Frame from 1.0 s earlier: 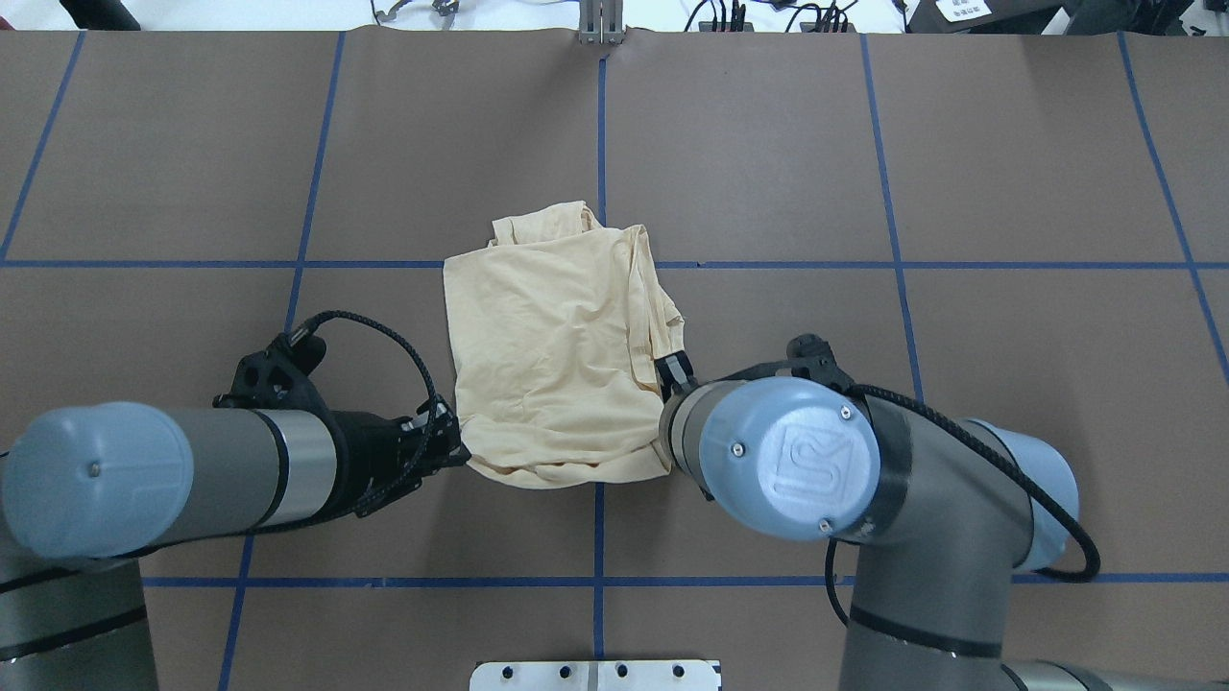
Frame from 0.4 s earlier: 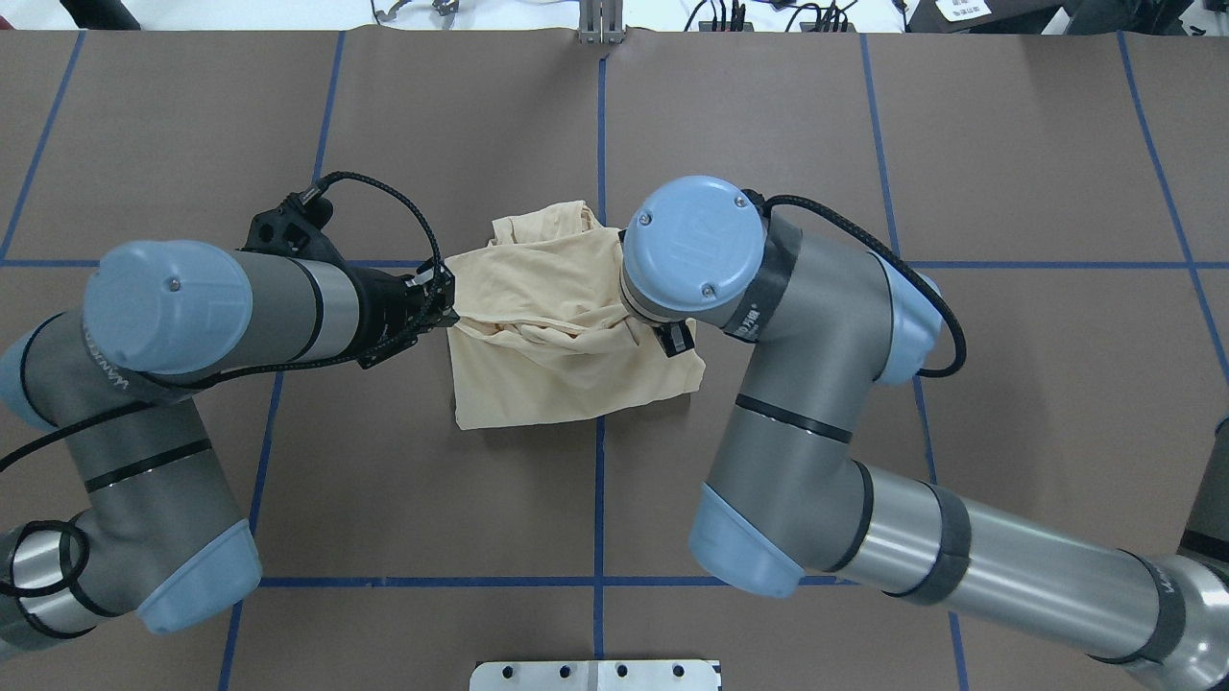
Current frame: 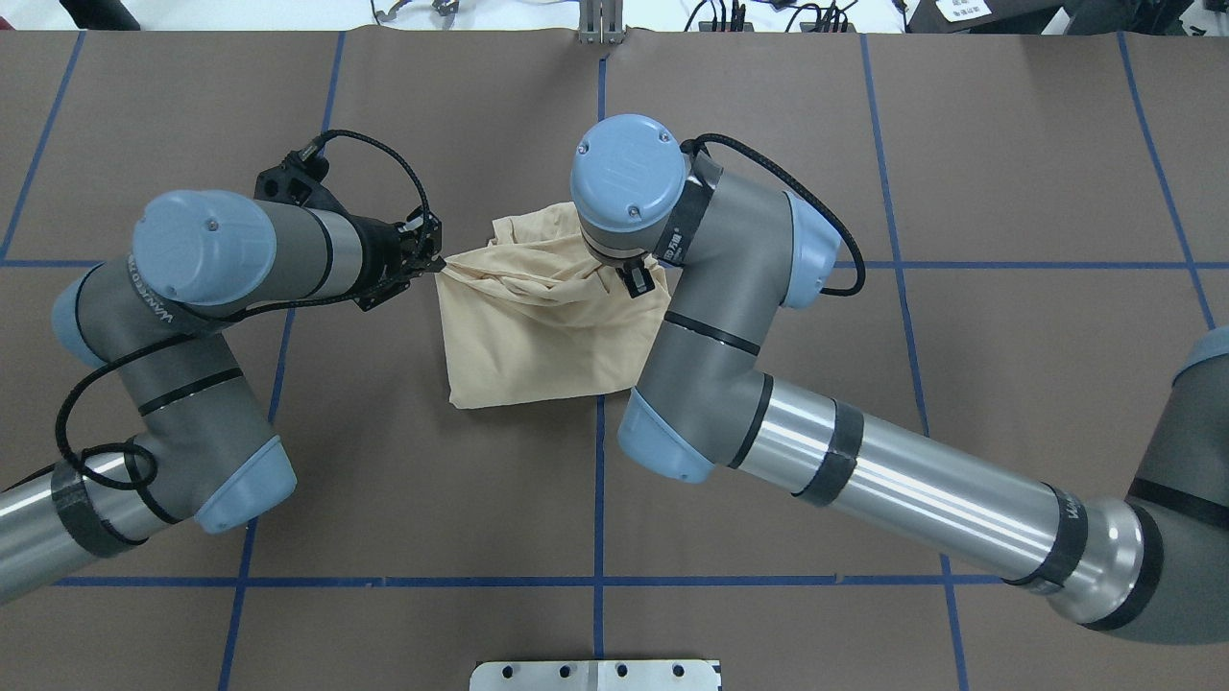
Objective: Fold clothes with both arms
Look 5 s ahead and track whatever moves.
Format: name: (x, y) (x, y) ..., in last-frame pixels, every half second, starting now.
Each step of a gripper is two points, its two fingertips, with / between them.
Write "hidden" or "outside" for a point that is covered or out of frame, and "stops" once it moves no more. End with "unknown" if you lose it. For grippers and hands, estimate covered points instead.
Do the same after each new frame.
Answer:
cream shirt: (555, 311) (558, 289) (562, 266) stops
robot's left gripper: (440, 264)/(440, 263) (433, 227)/(434, 226) (415, 196)/(424, 187) (398, 174)/(411, 160) (347, 159)/(365, 151) (216, 143)/(238, 145) (34, 145)/(77, 162) outside outside outside outside
robot's right gripper: (618, 255)/(618, 256) (615, 214)/(616, 215) (622, 158)/(630, 172) (626, 78)/(662, 131) (728, 63)/(781, 104) (933, 64)/(1002, 78) (1135, 107)/(1207, 104) outside outside outside outside

